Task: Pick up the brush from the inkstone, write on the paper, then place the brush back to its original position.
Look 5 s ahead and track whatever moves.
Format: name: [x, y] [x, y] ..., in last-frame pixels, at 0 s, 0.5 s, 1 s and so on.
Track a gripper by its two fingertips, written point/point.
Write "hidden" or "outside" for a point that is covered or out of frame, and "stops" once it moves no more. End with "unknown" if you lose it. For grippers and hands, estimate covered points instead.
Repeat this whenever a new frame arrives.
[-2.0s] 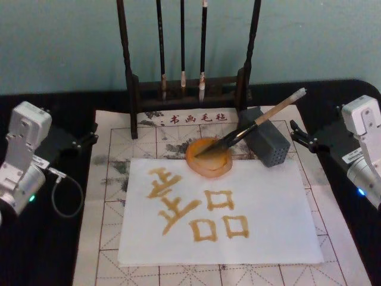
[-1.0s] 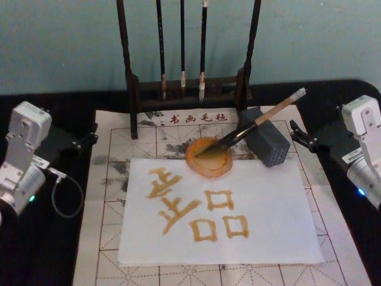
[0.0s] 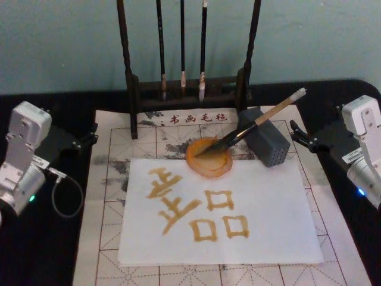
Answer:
robot's right gripper: [293, 121]/[328, 102] [293, 121]/[328, 102] [294, 122]/[329, 105] [290, 116]/[319, 115] [282, 107]/[306, 118] [273, 100]/[292, 117] [267, 94]/[285, 113] [264, 91]/[282, 110] [264, 91]/[282, 110] [265, 93]/[279, 108] [270, 98]/[276, 104]

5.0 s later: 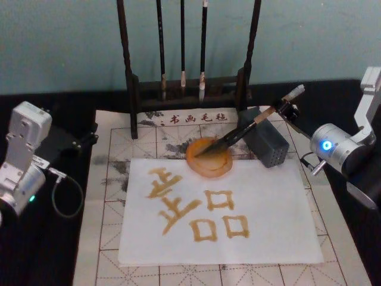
large wooden-handled calligraphy brush: [249, 124] [249, 123] [251, 121] [254, 114] [257, 112] [261, 115] [269, 119] [277, 122] [283, 126] [285, 132] [279, 140]
robot's right gripper: [270, 98]/[276, 104] [271, 99]/[275, 103] [272, 98]/[276, 101] [274, 83]/[278, 86] [275, 81]/[280, 82] [278, 89]/[282, 88] [282, 99]/[287, 97] [294, 97]/[298, 95] [301, 94]/[306, 92] [293, 111]/[298, 107] [282, 119]/[288, 114]

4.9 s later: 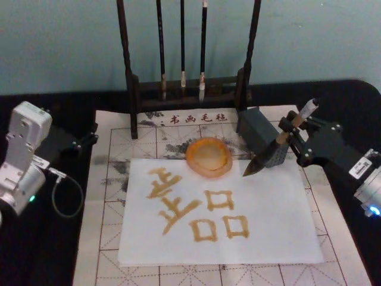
large wooden-handled calligraphy brush: [280, 140] [275, 141] [274, 144] [274, 148] [278, 148] [282, 147] [287, 132] [277, 109] [263, 100] [252, 110] [248, 115]
robot's right gripper: [284, 119]/[290, 114] [278, 119]/[284, 114] [276, 120]/[282, 115] [276, 127]/[282, 122] [280, 134]/[286, 128] [282, 137]/[288, 131] [292, 113]/[298, 107] [292, 76]/[298, 74] [279, 69]/[283, 70] [269, 82]/[273, 85] [269, 88]/[272, 92]

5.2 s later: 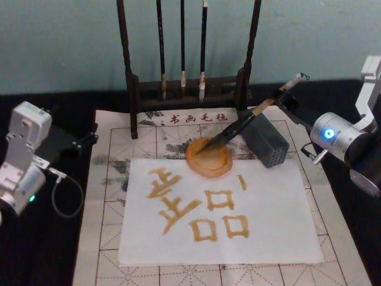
robot's right gripper: [270, 90]/[273, 94] [270, 94]/[273, 98] [269, 96]/[273, 99] [267, 93]/[274, 101] [263, 88]/[278, 105] [262, 87]/[279, 107] [270, 95]/[288, 113] [273, 123]/[296, 126] [261, 148]/[290, 132] [260, 152]/[289, 134] [260, 151]/[289, 134]

